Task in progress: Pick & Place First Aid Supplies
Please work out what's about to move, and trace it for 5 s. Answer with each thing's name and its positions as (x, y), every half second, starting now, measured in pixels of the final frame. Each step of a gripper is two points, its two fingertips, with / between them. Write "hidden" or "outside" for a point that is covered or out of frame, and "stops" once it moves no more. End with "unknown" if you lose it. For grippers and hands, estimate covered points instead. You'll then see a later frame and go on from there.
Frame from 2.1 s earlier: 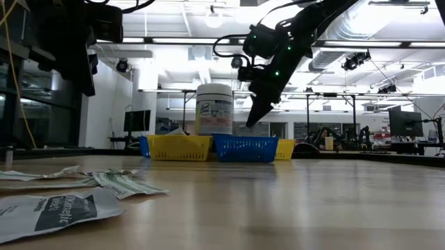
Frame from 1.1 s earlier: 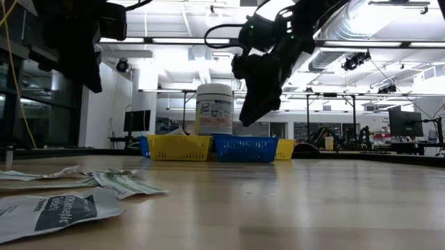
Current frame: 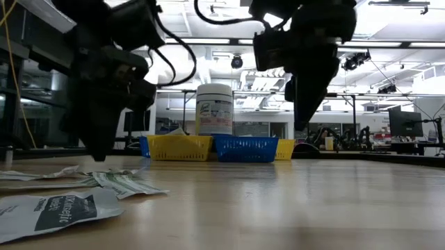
wide green-printed bandage packet: (125, 185) (126, 185) (128, 185) (128, 185) (128, 185) (128, 185) (128, 185) (124, 174) (122, 178) (118, 177) (116, 176)
robot's left gripper: (96, 159)/(103, 152) (79, 198)/(86, 188) (76, 199)/(82, 188) (75, 199)/(81, 189) (76, 199)/(82, 188) (75, 199)/(81, 189) (76, 199)/(82, 189) (76, 199)/(83, 189) (73, 199)/(79, 188) (80, 192)/(81, 191) (82, 192)/(82, 192)
robot's right gripper: (301, 121)/(299, 129) (323, 118)/(315, 127) (256, 81)/(252, 97) (174, 90)/(174, 91) (140, 113)/(140, 113) (124, 126)/(124, 126) (117, 144)/(117, 144) (115, 166)/(115, 166) (117, 172)/(117, 172) (117, 172)/(117, 172) (103, 112)/(107, 114)

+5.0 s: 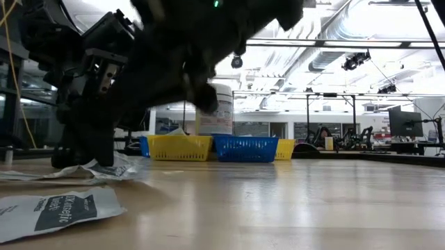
small white wipe packet: (114, 167) (136, 153) (203, 105) (221, 102) (237, 115) hidden hidden hidden hidden hidden hidden
wide green-printed bandage packet: (116, 176) (134, 185) stops
robot's left gripper: (82, 192)/(82, 192) (124, 157)/(124, 157) (200, 99)/(200, 99) (216, 104)/(216, 104) (232, 118)/(232, 118) (228, 130)/(230, 129) (220, 123)/(227, 118) (199, 116)/(206, 113) (166, 117)/(172, 114) (96, 117)/(101, 108) (59, 112)/(53, 91)
robot's right gripper: (103, 112)/(107, 114) (172, 48)/(172, 48) (209, 51)/(209, 52) (225, 53)/(225, 54) (269, 40)/(269, 40) (284, 37)/(284, 37) (292, 39)/(292, 39) (298, 35)/(298, 35) (302, 11)/(302, 11) outside outside

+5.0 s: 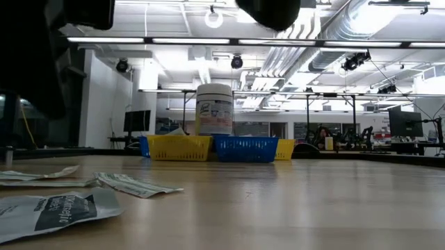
antiseptic towelette packet: (53, 212) (53, 212) (53, 212) (54, 210) (58, 207) (61, 206) (61, 206) (79, 188) (123, 144) (167, 101) (203, 81)
robot's left gripper: (59, 112)/(53, 91) outside (6, 164)/outside (7, 164)/outside (10, 162)/outside outside (12, 216)/(18, 187) (44, 207)/(45, 205) (36, 209)/(37, 209) (68, 158)/(68, 158) (215, 66)/(215, 66)
robot's right gripper: outside (85, 73)/(85, 73) (82, 170)/(82, 170) (88, 199)/(88, 199) (120, 217)/(120, 217) (121, 220)/(121, 220) (121, 221)/(121, 221) (121, 223)/(121, 223) (116, 131)/(116, 132) outside outside

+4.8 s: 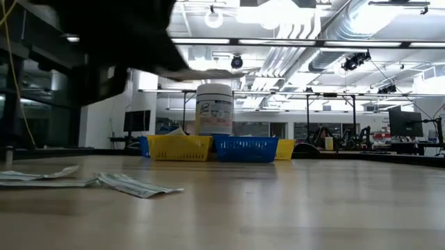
antiseptic towelette packet: (193, 74) (218, 90) (243, 106) (242, 99) (250, 111) hidden hidden hidden hidden hidden hidden
robot's left gripper: (177, 75)/(177, 75) (234, 77)/(234, 77) (235, 103)/(235, 103) (233, 99)/(233, 99) (246, 106)/(246, 106) (237, 120)/(237, 120) (236, 119)/(239, 119) (229, 120)/(232, 119) (221, 115)/(225, 113) (219, 100)/(225, 96) (216, 85)/(226, 78)
robot's right gripper: outside (275, 9)/(275, 9) (271, 36)/(271, 36) (263, 43)/(263, 43) (263, 44)/(263, 44) (268, 30)/(268, 30) (268, 30)/(268, 30) (269, 25)/(269, 25) (314, 10)/(314, 10) (334, 53)/(334, 53) (345, 73)/(345, 73)

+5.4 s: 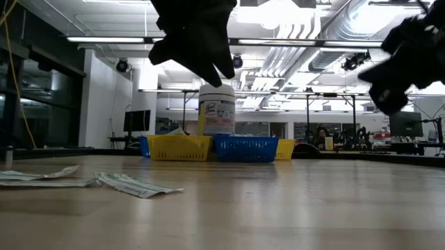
wide green-printed bandage packet: (134, 185) (134, 185) (134, 185) (134, 185) (135, 185) (139, 187) (142, 180) (173, 147) (191, 116) (194, 100) (191, 111)
robot's left gripper: (217, 85)/(228, 77) (221, 83)/(231, 76) (180, 99)/(186, 90) (132, 140)/(146, 132) (100, 187)/(113, 178) (94, 193)/(107, 182) (98, 191)/(98, 190) (141, 141)/(142, 141) (166, 91)/(166, 91) (176, 85)/(176, 85) (178, 100)/(178, 100)
robot's right gripper: (360, 83)/(360, 83) (361, 62)/(361, 62) stops

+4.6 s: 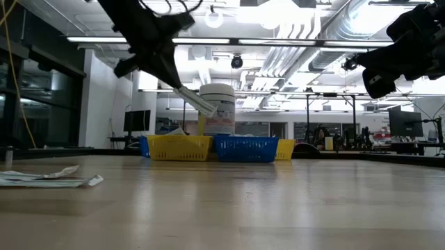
wide green-printed bandage packet: (195, 101) (191, 113) (186, 127) hidden hidden hidden hidden hidden hidden hidden hidden
robot's left gripper: (178, 87)/(178, 87) (177, 102)/(177, 102) (175, 116)/(175, 116) (173, 126)/(176, 125) (158, 126)/(166, 123) (137, 108)/(145, 104) (114, 101)/(124, 97) (47, 116)/(63, 110) outside/(5, 124) outside outside

